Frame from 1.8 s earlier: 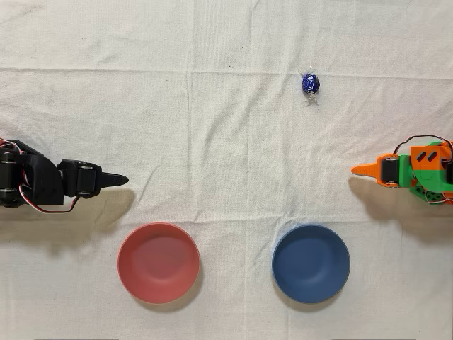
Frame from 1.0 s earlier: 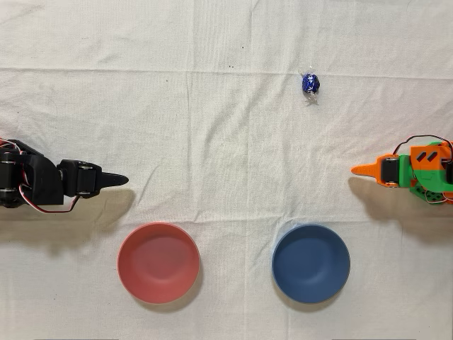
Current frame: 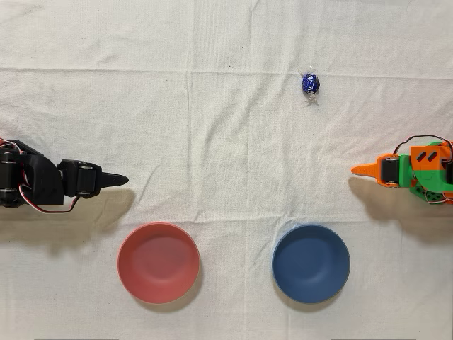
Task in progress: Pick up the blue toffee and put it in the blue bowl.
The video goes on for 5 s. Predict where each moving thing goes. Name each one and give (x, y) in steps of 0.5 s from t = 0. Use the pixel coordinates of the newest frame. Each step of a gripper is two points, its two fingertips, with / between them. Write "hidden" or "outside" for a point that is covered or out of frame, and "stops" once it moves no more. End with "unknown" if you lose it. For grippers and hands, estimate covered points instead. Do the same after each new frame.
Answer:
gripper: (351, 171)/(351, 171) (351, 171)/(351, 171) (356, 166)/(356, 166) (363, 145)/(363, 145) (348, 105)/(348, 105) (337, 88)/(323, 83) (330, 85)/(309, 78) (327, 85)/(305, 79) (318, 86)/(296, 81) (317, 91)/(304, 88) (318, 86)/(307, 84)

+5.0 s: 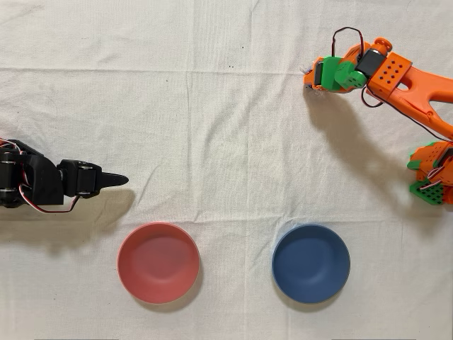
blue wrapped toffee: (312, 80) (316, 79) (325, 96) (326, 157) (323, 225) (317, 260) (306, 257) (297, 250) (296, 248) stops
gripper: (318, 86)/(307, 84) (323, 87)/(312, 86) (331, 102)/(320, 103) (330, 164)/(319, 169) (328, 231)/(319, 240) (322, 262)/(314, 272) (318, 268)/(310, 277) (317, 260)/(298, 280) (317, 251)/(303, 264) (322, 212)/(322, 212) (326, 170)/(326, 170)

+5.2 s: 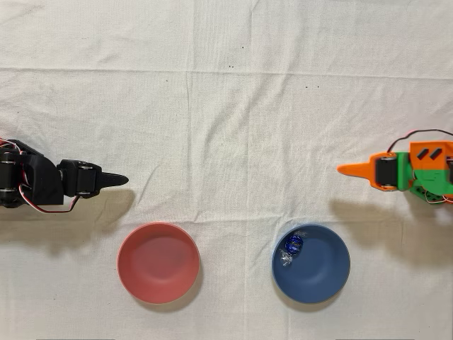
gripper: (336, 170)/(336, 170) (348, 165)/(348, 165) (347, 169)/(347, 169) (351, 168)/(351, 168) stops

